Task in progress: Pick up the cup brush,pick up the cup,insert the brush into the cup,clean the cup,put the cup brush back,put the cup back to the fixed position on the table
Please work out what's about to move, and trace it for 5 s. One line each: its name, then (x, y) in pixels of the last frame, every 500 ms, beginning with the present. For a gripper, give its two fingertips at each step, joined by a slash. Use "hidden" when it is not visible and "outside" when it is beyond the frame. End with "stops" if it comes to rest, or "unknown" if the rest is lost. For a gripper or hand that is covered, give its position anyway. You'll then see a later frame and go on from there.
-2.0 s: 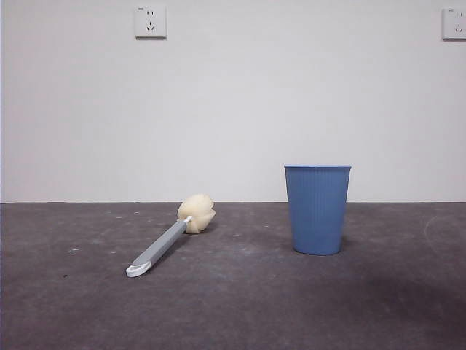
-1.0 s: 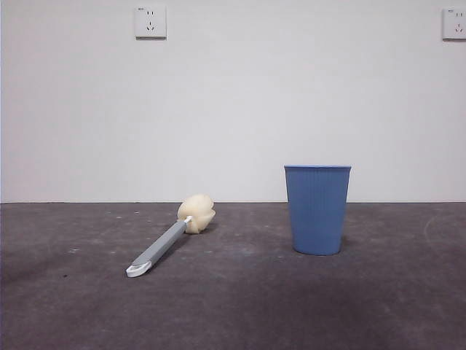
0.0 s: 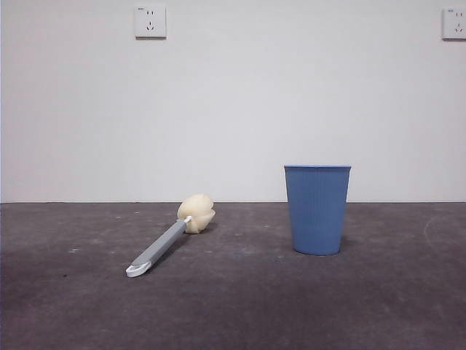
sponge cup brush with gray handle: (174, 233) (174, 233) (174, 233) (174, 233) (174, 233) (174, 233) (178, 233) (160, 178) (119, 55) (87, 34) (84, 39)
left gripper: outside outside outside (117, 145)/(178, 136) (138, 230)/(196, 231) (137, 245)/(192, 249) (148, 249)/(170, 254) (128, 190)/(143, 197) (80, 61)/(92, 66) (35, 38)/(41, 42) (27, 41)/(34, 44)
right gripper: outside outside outside outside outside outside outside outside (370, 55)/(430, 109) (305, 154)/(370, 172) (283, 197)/(343, 207)

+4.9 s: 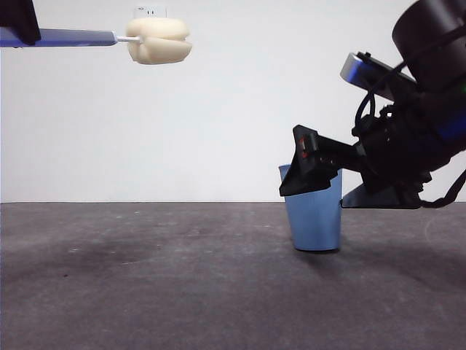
sponge cup brush with gray handle: (84, 39) (84, 39) (84, 39) (81, 52) (100, 93) (144, 141) (185, 160) (183, 175) (143, 170) (157, 149) (198, 163)
blue ribbed plastic cup: (313, 206) (318, 208) (321, 206) (324, 195) (344, 163) (369, 159) (348, 172) (343, 180) (350, 182) (347, 181) (343, 180)
left gripper: (27, 41)/(34, 44) (27, 41)/(34, 44) (26, 41)/(33, 45) (13, 52)/(20, 56) (4, 90)/(9, 94) (32, 134)/(36, 138) (88, 154)/(87, 159) (85, 172)/(81, 178) (20, 158)/(18, 164) (42, 136)/(40, 142) (108, 156)/(104, 162)
right gripper: (281, 193)/(341, 204) (290, 210)/(349, 216) (291, 208)/(343, 213) (291, 198)/(340, 197) (314, 183)/(355, 163) (358, 203)/(368, 170) (351, 227)/(342, 184) (353, 242)/(333, 193) (360, 244)/(339, 195) (358, 243)/(337, 194) (353, 243)/(333, 194)

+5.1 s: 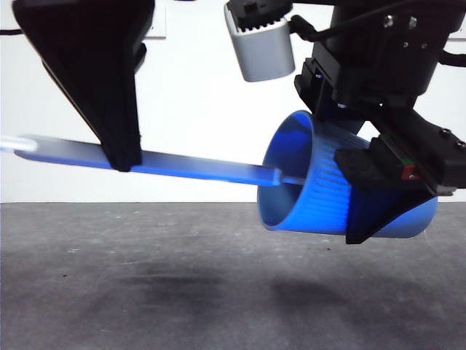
sponge cup brush with gray handle: (211, 171) (146, 157) (95, 118) (81, 87) (140, 154) (162, 228) (164, 233) stops
blue ribbed plastic cup: (342, 180) (343, 180) (341, 173) (330, 108) (356, 3) (367, 0) (365, 11) (345, 77) (328, 174) (323, 204) (326, 210)
left gripper: (127, 166)/(123, 171) (23, 144)/(23, 149) outside outside (106, 167)/(121, 171) (132, 245)/(149, 248) (129, 240)/(160, 237) (108, 172)/(158, 156) (87, 83)/(135, 56) (78, 81)/(125, 54) (74, 84)/(121, 57)
right gripper: (352, 243)/(332, 194) (346, 241)/(332, 193) (333, 230)/(334, 184) (301, 173)/(320, 139) outside outside outside (300, 73)/(365, 78) (293, 179)/(348, 182) (291, 217)/(345, 216) (298, 243)/(360, 240)

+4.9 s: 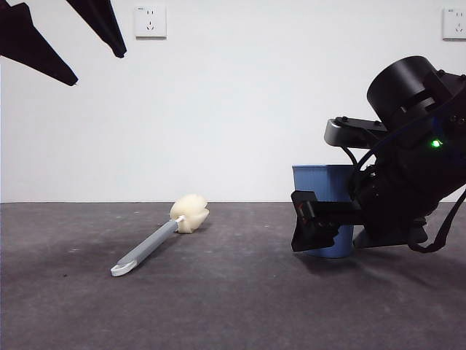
left gripper: (74, 84)/(122, 57) (72, 87)/(119, 59) (58, 94)/(87, 61) (64, 82)/(71, 78) (71, 79)/(77, 76) outside outside outside outside outside outside
right gripper: (293, 249)/(355, 244) (328, 200)/(401, 209) (420, 56)/(463, 75) (453, 75)/(465, 91) (453, 75)/(465, 91) (453, 75)/(465, 91) (453, 75)/(465, 91) (453, 75)/(465, 91) (453, 75)/(465, 91) (453, 75)/(465, 91) (450, 48)/(465, 64)

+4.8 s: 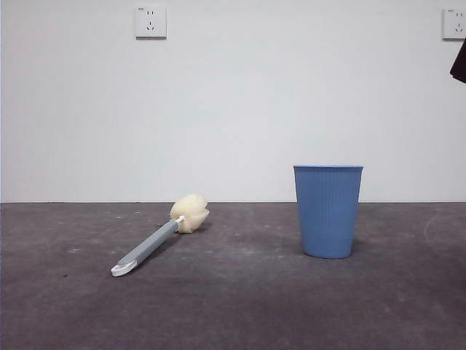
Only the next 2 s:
right gripper: (453, 75)/(465, 91) (446, 4)/(465, 18) outside outside outside

